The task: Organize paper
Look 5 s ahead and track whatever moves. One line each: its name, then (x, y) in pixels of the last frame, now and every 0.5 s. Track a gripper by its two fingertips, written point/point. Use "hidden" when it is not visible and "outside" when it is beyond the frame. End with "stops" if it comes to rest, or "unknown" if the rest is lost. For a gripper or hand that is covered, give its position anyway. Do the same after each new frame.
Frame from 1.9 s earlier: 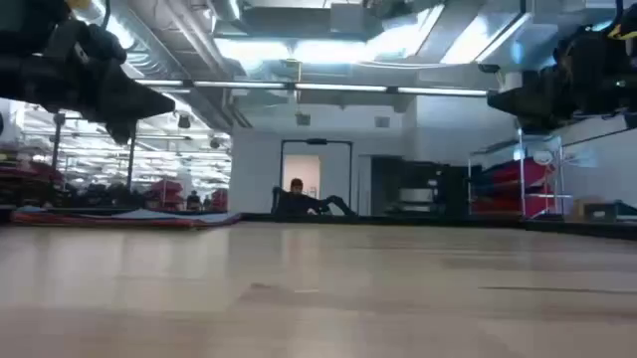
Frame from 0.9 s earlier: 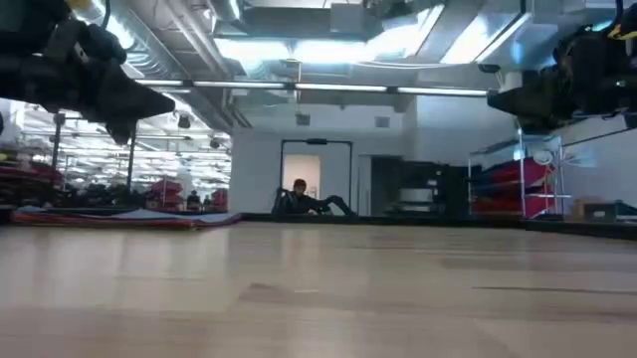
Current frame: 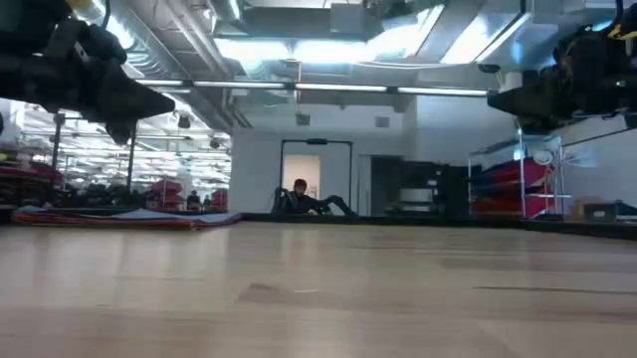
left gripper: (174, 107)/(173, 102) (179, 105)/(178, 99) (179, 26)/(177, 22) (182, 41)/(185, 38) (163, 84)/(189, 74) (171, 157)/(183, 151) (176, 205)/(184, 201) (178, 214)/(187, 210) (181, 213)/(188, 210) (184, 213)/(190, 211) (182, 219)/(190, 213)
right gripper: (488, 102)/(489, 96) (488, 102)/(489, 96) (488, 102)/(489, 96) (488, 102)/(489, 96) (488, 98)/(489, 92) (489, 87)/(490, 82) (489, 85)/(490, 80) (489, 86)/(490, 81) stops

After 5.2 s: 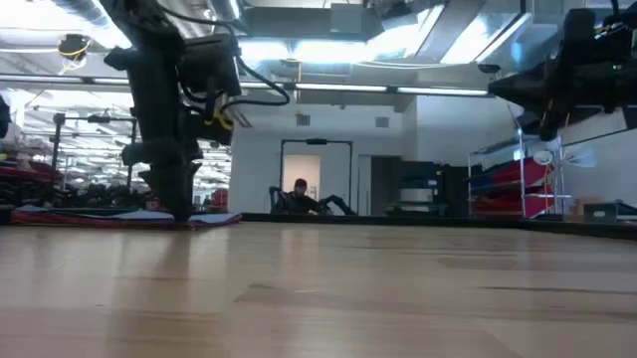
blue paper sheet: (129, 215) (133, 215) (240, 203) (265, 209) (271, 219) (277, 229) (303, 230) (330, 230) (352, 231) (372, 232) (392, 233)
left gripper: (180, 222)/(189, 214) (186, 221)/(192, 217) (265, 165)/(272, 161) (288, 177)/(295, 173) (297, 206)/(304, 203) (307, 235)/(313, 232) (295, 233)/(300, 231) (282, 231)/(288, 230) (303, 197)/(307, 195) (344, 140)/(346, 137) (386, 84)/(386, 79)
right gripper: (489, 91)/(490, 85) (489, 91)/(490, 85) (489, 94)/(490, 88) (484, 69)/(485, 63) (479, 37)/(480, 32) (474, 5)/(475, 1) (468, 14)/(469, 10) (463, 23)/(464, 18) (457, 31)/(458, 26) (452, 39)/(452, 34) (446, 47)/(446, 41)

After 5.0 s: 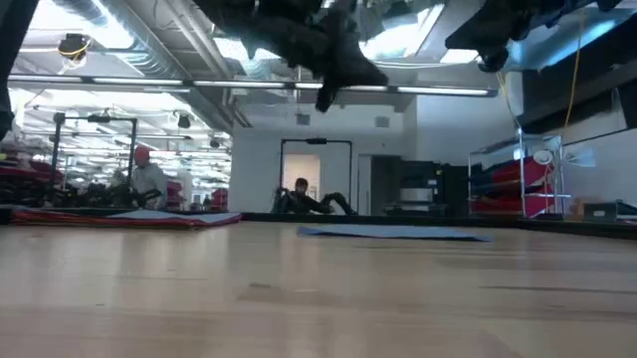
blue paper sheet: (392, 233) (392, 233) (392, 233) (392, 233) (385, 234) (380, 236) (380, 236) (381, 236) (382, 242) (358, 255) (242, 262)
left gripper: (386, 84)/(386, 79) (379, 36)/(377, 31) (318, 65)/(317, 59) (260, 91)/(260, 85) (247, 104)/(249, 99) (257, 128)/(259, 123) (289, 164)/(292, 159) (324, 205)/(327, 201) (320, 236)/(325, 232) (285, 243)/(291, 239) (182, 246)/(190, 243)
right gripper: (446, 47)/(446, 41) (436, 63)/(436, 58) (428, 108)/(426, 103) (414, 194)/(408, 190) (408, 226)/(402, 223) (390, 156)/(384, 153) (389, 67)/(385, 64) (416, 48)/(412, 44) (423, 50)/(419, 46) stops

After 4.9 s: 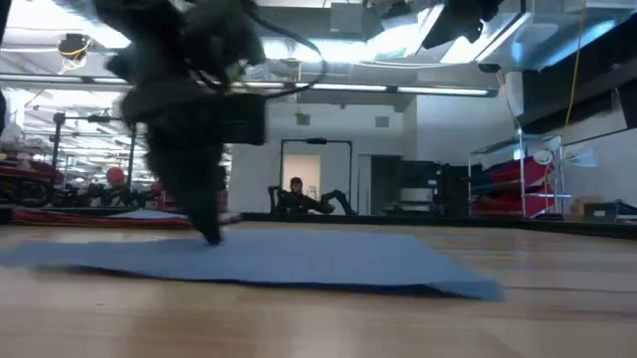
blue paper sheet: (269, 259) (134, 275) (76, 261) (72, 260) (68, 260) (60, 262) (36, 246) (26, 240) stops
left gripper: (212, 245)/(219, 242) (62, 250)/(76, 248) outside outside (84, 192)/(96, 188) (47, 262)/(64, 259) outside outside (10, 141)/(20, 137) (134, 172)/(142, 169) (179, 201)/(188, 197)

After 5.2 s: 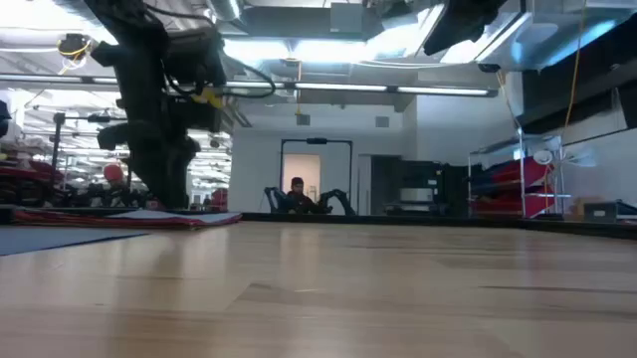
blue paper sheet: (135, 216) (135, 216) (135, 216) (135, 216) (135, 216) (135, 216) (135, 216) (137, 214) (141, 209) (145, 205) (105, 184)
left gripper: (175, 212)/(186, 207) (165, 224)/(176, 215) (169, 218)/(178, 211) (172, 211)/(179, 207) (170, 208)/(178, 205) (169, 206)/(176, 203) (165, 214)/(172, 211) (161, 212)/(167, 209) (156, 196)/(162, 193) (150, 180)/(156, 176) (75, 123)/(84, 118)

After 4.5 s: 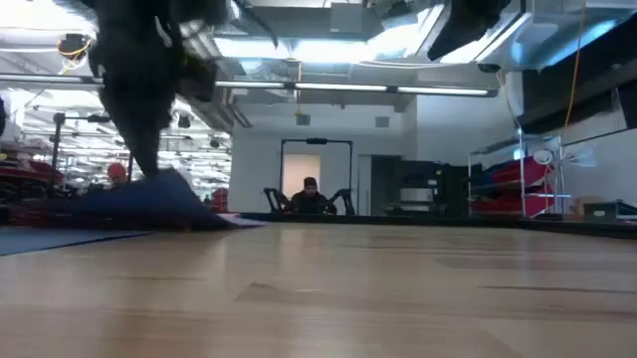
blue paper sheet: (145, 205) (105, 184) (72, 173) (51, 188) (45, 220) (50, 239) (53, 244) stops
left gripper: (150, 180)/(156, 176) (75, 123)/(84, 118) (30, 88)/(41, 84) outside outside outside outside (55, 85)/(63, 81) (135, 134)/(144, 130) (236, 196)/(246, 192) (223, 237)/(234, 234)
right gripper: (433, 60)/(428, 56) (434, 66)/(430, 62) (435, 70)/(431, 66) (435, 70)/(431, 66) (435, 70)/(431, 66) (434, 71)/(430, 67) (434, 72)/(429, 68) (435, 72)/(430, 68) (438, 74)/(433, 70) (441, 76)/(436, 72) (445, 79)/(440, 75)

